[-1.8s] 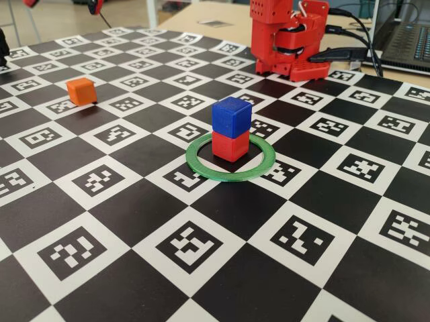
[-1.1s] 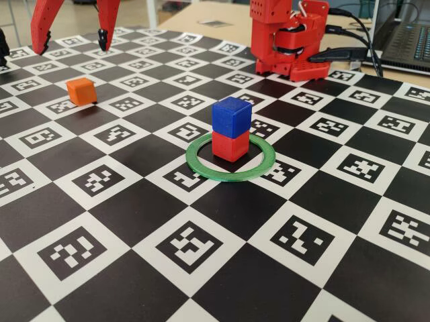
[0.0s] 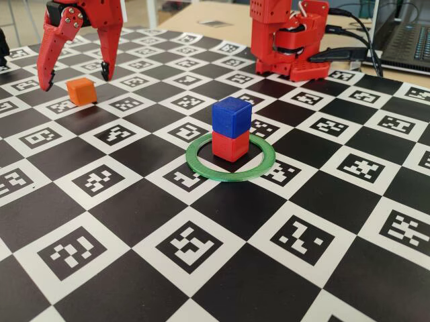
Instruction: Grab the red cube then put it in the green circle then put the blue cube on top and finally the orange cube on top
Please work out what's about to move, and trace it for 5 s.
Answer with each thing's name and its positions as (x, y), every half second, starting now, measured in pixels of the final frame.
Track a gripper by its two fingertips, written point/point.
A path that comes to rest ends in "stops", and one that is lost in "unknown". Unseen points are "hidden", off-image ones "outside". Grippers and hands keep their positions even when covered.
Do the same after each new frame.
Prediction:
orange cube: (81, 92) (81, 92) (81, 92) (81, 92) (82, 91) (83, 90) (79, 41) hidden hidden (197, 8) (207, 51)
red robot gripper: (46, 91)/(107, 80) (50, 106)/(111, 96) (39, 102)/(104, 94) (36, 100)/(101, 94) (58, 101)/(99, 95) (70, 100)/(99, 93) (62, 51)/(95, 47) outside outside (177, 17)/(207, 12) (189, 68)/(218, 59)

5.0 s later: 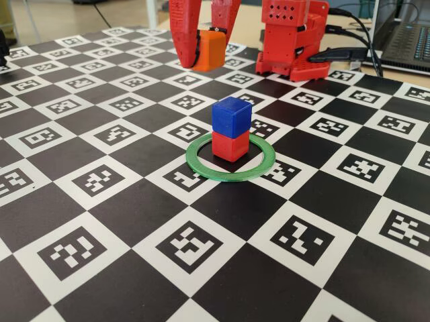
orange cube: (207, 51) (233, 47) (248, 52) (247, 65) (242, 76) (232, 76) (233, 80) (234, 86) (234, 89) stops
red robot gripper: (189, 68)/(218, 59) (214, 64)/(244, 56) (229, 70)/(258, 61) (229, 82)/(258, 73) (224, 93)/(253, 82) (215, 93)/(244, 82) (215, 96)/(244, 86) (218, 104)/(246, 92) (218, 107)/(245, 95) (217, 106)/(244, 94) (197, 109)/(244, 94)

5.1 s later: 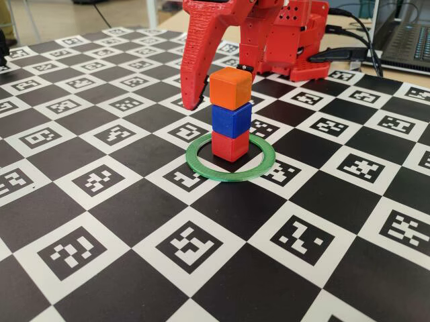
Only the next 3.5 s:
red robot gripper: (191, 110)/(244, 94) (181, 72)/(245, 70) (165, 10)/(229, 29) (160, 13)/(171, 19) (166, 21)/(169, 25) (187, 40)/(188, 42) (220, 66)/(217, 66) (246, 87)/(241, 86)

